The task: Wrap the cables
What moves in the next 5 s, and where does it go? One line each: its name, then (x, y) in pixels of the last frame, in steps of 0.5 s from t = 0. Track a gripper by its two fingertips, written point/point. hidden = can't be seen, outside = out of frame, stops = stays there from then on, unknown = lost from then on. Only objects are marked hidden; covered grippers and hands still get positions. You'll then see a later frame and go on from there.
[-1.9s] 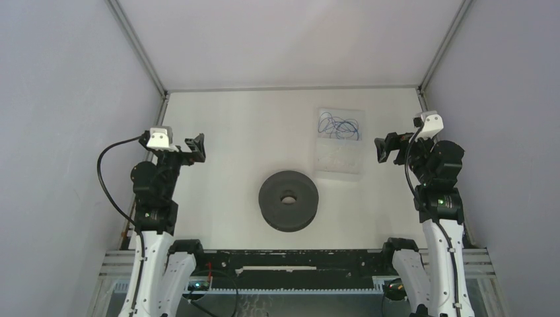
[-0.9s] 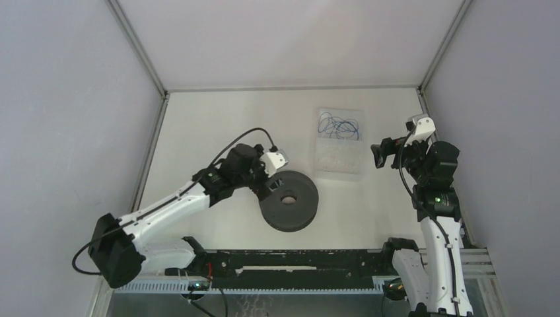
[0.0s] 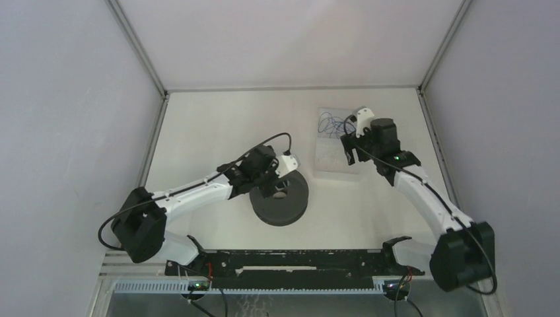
clear plastic tray: (339, 144) (339, 144) (339, 144) (339, 144) (339, 144) (339, 144) (339, 144) (339, 144) (339, 144) (344, 142) (353, 140)
thin white cable: (338, 158) (338, 158) (338, 158) (328, 136) (319, 154) (312, 185) (316, 212) (317, 218) (318, 215) (318, 213) (319, 209)
robot's left gripper: (263, 164)/(274, 185) (250, 160)/(263, 181) (243, 154)/(258, 175) (228, 145)/(247, 163) (233, 120)/(251, 141) (253, 140)/(264, 166) (246, 150)/(257, 175) (245, 150)/(255, 175) stops
robot's right gripper: (346, 152)/(366, 142) (352, 152)/(364, 145) (355, 154)/(357, 152) (351, 118)/(351, 118) (360, 68)/(360, 68) (353, 100)/(353, 100) (337, 176)/(337, 176) (341, 200)/(351, 182) (356, 148)/(373, 143) (359, 153)/(364, 152) (385, 129)/(389, 129)

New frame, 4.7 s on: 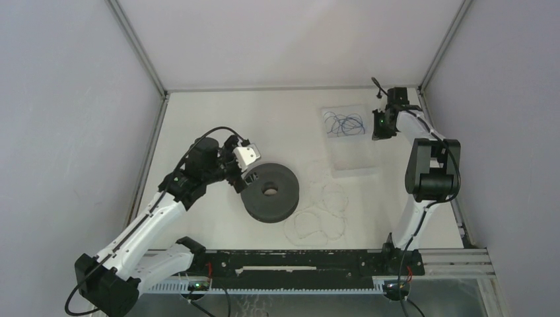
dark grey spool: (270, 193) (270, 193) (270, 193) (270, 193) (270, 193) (270, 193) (270, 193) (268, 189) (261, 169) (275, 160) (276, 162)
robot's left gripper: (244, 153)/(257, 177) (242, 156)/(256, 177) (239, 165)/(253, 185) (240, 167)/(256, 183) (256, 167)/(269, 187) (270, 191)/(273, 215) (270, 197)/(271, 221) (270, 197)/(271, 217) (260, 166)/(269, 177) (272, 155)/(275, 151) (273, 159)/(275, 153)
robot's right gripper: (375, 139)/(375, 139) (379, 129)/(392, 130) (315, 181)/(323, 172) (324, 173)/(334, 166) (331, 172)/(342, 166) (336, 167)/(347, 161) (335, 167)/(346, 162) (335, 166)/(346, 160) (326, 149)/(336, 140) (323, 147)/(333, 138) (318, 150)/(328, 141)

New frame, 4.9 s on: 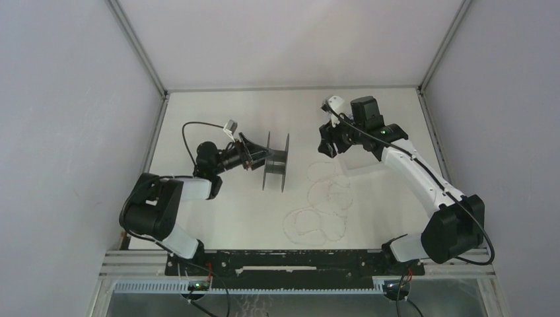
thin white cable: (320, 208) (320, 208) (320, 208) (320, 208) (320, 208) (320, 208) (320, 208) (320, 208) (319, 201) (322, 188) (324, 190)
robot's left gripper: (273, 157)/(275, 151) (273, 160)/(275, 154) (271, 164)/(275, 158) (268, 165)/(274, 160) (264, 154)/(271, 156) (250, 144)/(262, 156) (244, 147)/(258, 160) (244, 143)/(258, 157) (257, 136)/(269, 157) (286, 130)/(292, 160) (309, 138)/(317, 164)
robot's right gripper: (318, 150)/(328, 141) (319, 155)/(328, 146) (320, 154)/(329, 145) (321, 161)/(331, 152) (329, 193)/(336, 183) (340, 224)/(342, 208) (342, 227)/(342, 217) (339, 214)/(339, 214) (339, 154)/(339, 154) (362, 99)/(362, 99) (362, 89)/(362, 89)

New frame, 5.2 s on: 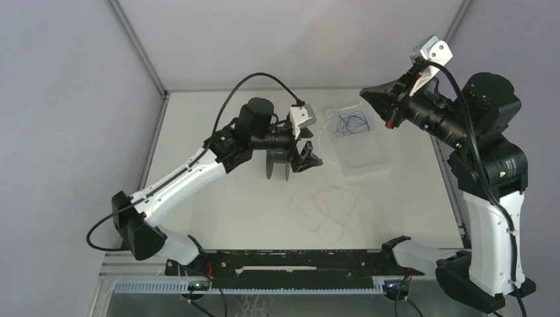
dark grey spool: (278, 152) (279, 147) (280, 141) (281, 133) (283, 126) (284, 118) (285, 107) (286, 96) (288, 87) stops
robot's left gripper: (313, 137)/(322, 161) (303, 118)/(309, 147) (313, 138)/(314, 145) (310, 132)/(310, 132) (299, 109)/(299, 109) (299, 107)/(299, 107) (278, 96)/(282, 95) (255, 77)/(273, 74) (266, 82)/(283, 83) (271, 79)/(282, 80) (280, 80)/(284, 80)
robot's right gripper: (362, 90)/(362, 90) (321, 120)/(321, 120) (311, 125)/(311, 125) (329, 117)/(337, 107) (295, 152)/(298, 140) (289, 141)/(290, 134) (310, 123)/(310, 123) (325, 122)/(325, 122) (329, 127)/(329, 127) stops

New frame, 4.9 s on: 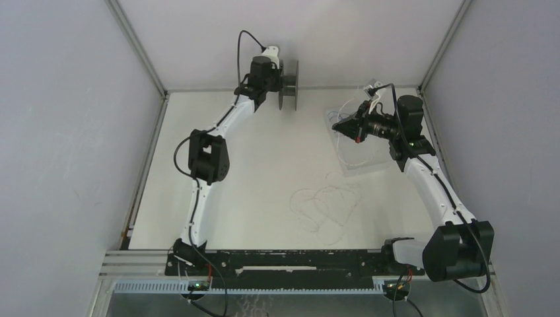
dark grey spool: (288, 85) (290, 86) (273, 113) (268, 150) (269, 155) stops
thin white cable: (330, 194) (330, 194) (329, 194) (322, 197) (320, 199) (318, 199) stops
robot's left gripper: (277, 80)/(284, 81) (281, 80)/(281, 80) (258, 106)/(258, 106) (255, 142)/(255, 142) (259, 147)/(259, 147) (259, 148)/(259, 148) (261, 146)/(264, 148) (262, 145)/(266, 147) (258, 146)/(263, 148) (259, 146)/(267, 150) (258, 146)/(269, 151)
robot's right gripper: (333, 126)/(333, 126) (334, 126)/(334, 126) (329, 131)/(329, 131) (294, 143)/(294, 143) (295, 157)/(295, 157) (283, 168)/(283, 168) (290, 171)/(290, 171) (283, 177)/(283, 177) (279, 185)/(279, 185) stops

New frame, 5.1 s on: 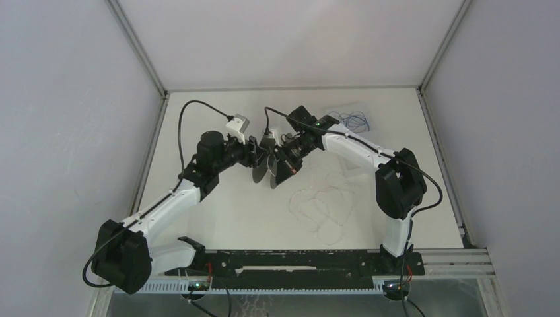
robot's left gripper: (258, 146)/(269, 151) (257, 146)/(270, 152) (260, 151)/(269, 154) (263, 153)/(265, 153) (263, 152)/(263, 152) (256, 151)/(256, 151) (255, 152)/(255, 152) (253, 152)/(253, 152) (253, 151)/(253, 151) (253, 151)/(253, 151) (250, 148)/(250, 148)
robot's right gripper: (276, 184)/(276, 184) (272, 180)/(272, 180) (271, 178)/(271, 178) (272, 179)/(272, 179) (273, 177)/(273, 177) (276, 181)/(277, 180) (287, 172)/(290, 165) (276, 184)/(279, 175) (270, 195)/(274, 187) (270, 194)/(274, 186) (275, 190)/(278, 175)

